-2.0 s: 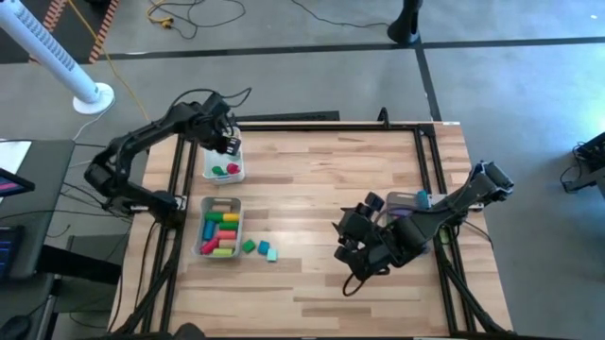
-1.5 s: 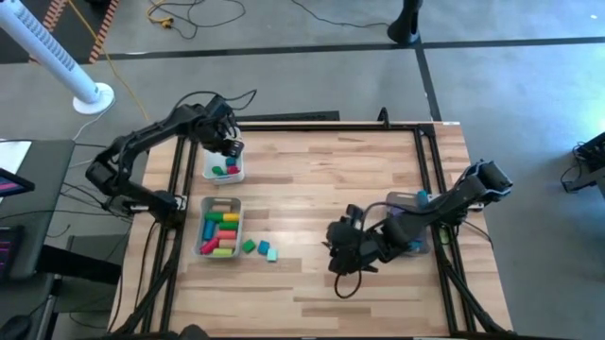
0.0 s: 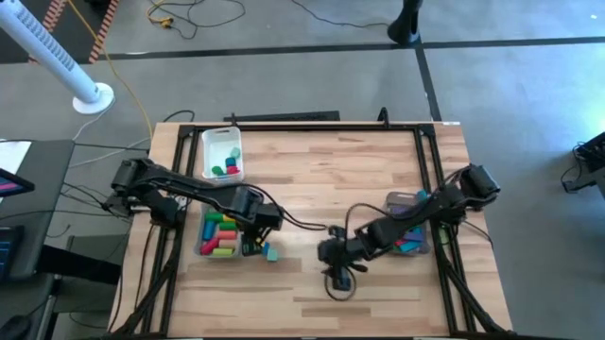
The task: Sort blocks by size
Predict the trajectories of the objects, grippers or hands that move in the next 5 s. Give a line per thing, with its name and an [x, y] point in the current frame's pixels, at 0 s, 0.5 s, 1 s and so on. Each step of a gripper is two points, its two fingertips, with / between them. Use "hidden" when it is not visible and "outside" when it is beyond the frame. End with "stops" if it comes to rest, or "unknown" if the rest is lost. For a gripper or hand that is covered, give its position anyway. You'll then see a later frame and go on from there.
robot's left gripper: [251, 227]/[252, 237] [252, 234]/[254, 246] [244, 236]/[247, 251] [247, 235]/[250, 250] [245, 241]/[247, 253] [245, 244]/[246, 252] [256, 212]/[257, 220] [235, 146]/[239, 153] [217, 132]/[224, 138] [217, 147]/[223, 153] [244, 172]/[250, 180]
robot's right gripper: [320, 273]/[320, 258] [349, 288]/[349, 273] [357, 294]/[358, 280] [358, 296]/[360, 281] [357, 294]/[360, 279] [357, 292]/[359, 278] [357, 292]/[360, 277] [357, 290]/[361, 276] [354, 285]/[359, 272] stops

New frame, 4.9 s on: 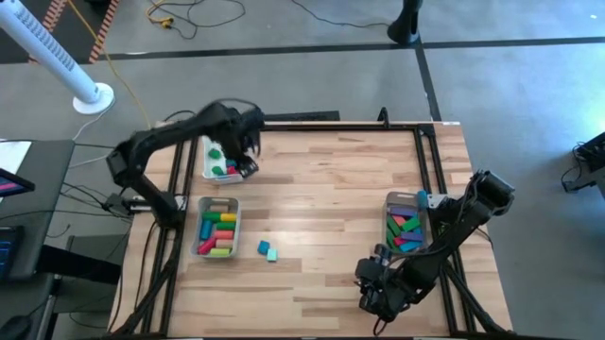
mint cube: [272, 255] [272, 255] [272, 255] [272, 255] [272, 255] hidden hidden [272, 255] [269, 269] stops
robot's left gripper: [237, 162]/[243, 170] [265, 208]/[270, 217] [262, 227]/[269, 235] [265, 235]/[272, 243] [256, 234]/[263, 243] [256, 237]/[263, 246] [257, 241]/[271, 252] [263, 233]/[277, 242] [259, 241]/[274, 251] [257, 247]/[269, 256] [259, 252]/[264, 257]

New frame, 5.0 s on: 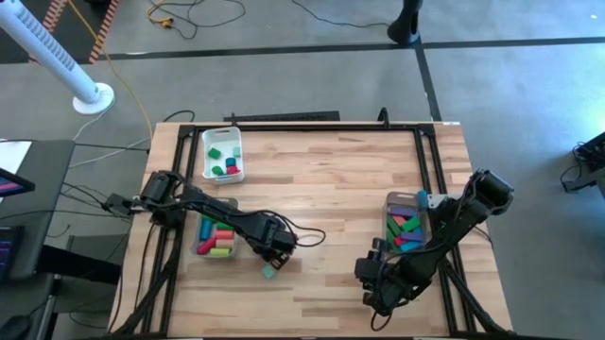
robot's left gripper: [259, 252]/[264, 257] [254, 223]/[259, 229] [224, 159]/[230, 163] [213, 148]/[221, 154] [217, 149]/[228, 156] [250, 193]/[257, 204] [266, 256]/[258, 271] [274, 271]/[264, 282] [276, 272]/[266, 283] [273, 268]/[266, 276] [272, 269]/[266, 276]
robot's right gripper: [358, 275]/[360, 261] [357, 275]/[360, 261] [359, 281]/[363, 268] [357, 291]/[361, 278] [357, 291]/[361, 278] [355, 288]/[358, 274] [352, 286]/[355, 272] [357, 294]/[360, 280] stops

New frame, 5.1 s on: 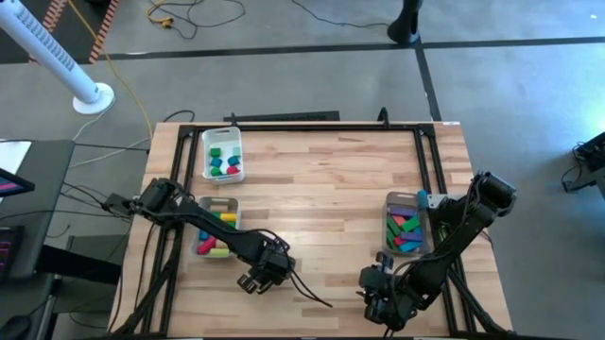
robot's left gripper: [271, 269]/[266, 275] [268, 241]/[263, 247] [257, 170]/[257, 178] [226, 139]/[230, 145] [216, 164]/[220, 169] [222, 151]/[231, 161] [227, 144]/[235, 154] [225, 144]/[231, 156] [229, 151]/[233, 165] [216, 166]/[216, 182] [210, 177]/[211, 189]
robot's right gripper: [356, 293]/[360, 279] [356, 291]/[360, 277] [356, 291]/[360, 277] [356, 288]/[361, 275] [355, 287]/[360, 274] [354, 287]/[359, 273] [348, 267]/[353, 253] [375, 219]/[382, 204] [400, 207]/[405, 192] [399, 205]/[403, 192] [398, 199]/[402, 189]

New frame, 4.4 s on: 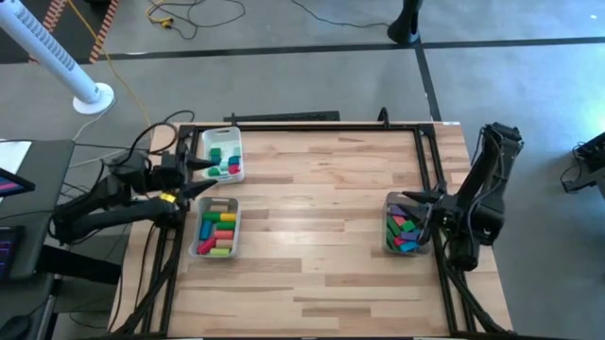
robot's left gripper: [220, 164]/[221, 179] [210, 176]/[211, 188] [211, 183]/[210, 196] [211, 183]/[210, 196] [215, 182]/[212, 196] [235, 191]/[231, 205] [236, 204]/[230, 218] stops
robot's right gripper: [399, 205]/[404, 192] [399, 198]/[403, 187] [390, 204]/[396, 194] [372, 271]/[370, 256] [393, 232]/[391, 218] [393, 212]/[392, 200] [395, 207]/[395, 196] stops

